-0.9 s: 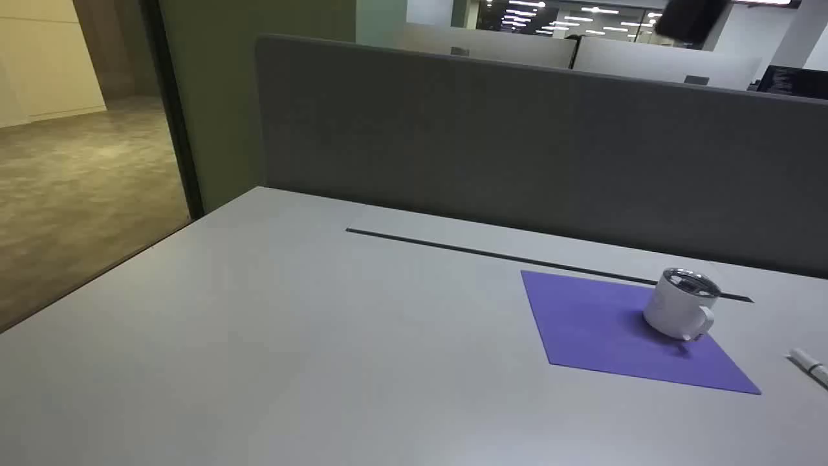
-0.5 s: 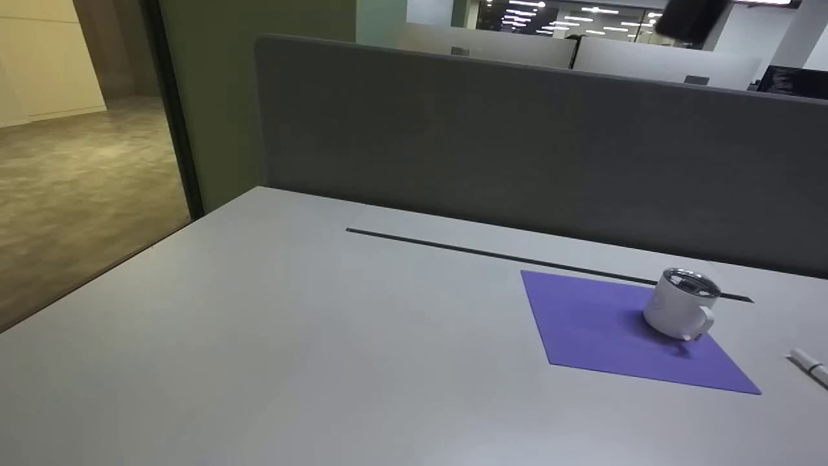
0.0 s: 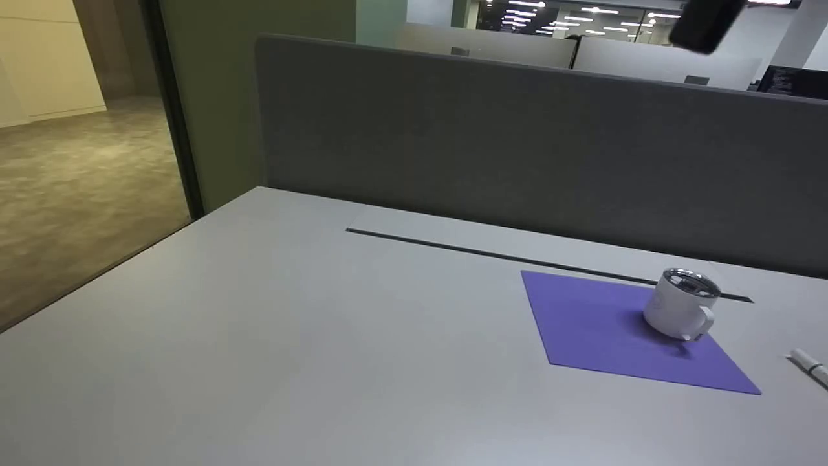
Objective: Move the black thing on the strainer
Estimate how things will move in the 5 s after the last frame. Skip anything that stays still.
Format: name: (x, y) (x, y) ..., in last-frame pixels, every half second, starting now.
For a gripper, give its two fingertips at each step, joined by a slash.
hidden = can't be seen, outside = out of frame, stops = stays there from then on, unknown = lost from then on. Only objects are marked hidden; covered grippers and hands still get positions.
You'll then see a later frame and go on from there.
black robot gripper: (690, 48)/(827, 60) (782, 145)/(827, 148) (800, 185)/(827, 184) (804, 200)/(827, 197) (774, 196)/(825, 193) (710, 205)/(759, 201) (680, 235)/(697, 234) (680, 264)/(685, 265) (681, 264)/(686, 265) (679, 269)/(684, 270) (684, 281)/(689, 282)

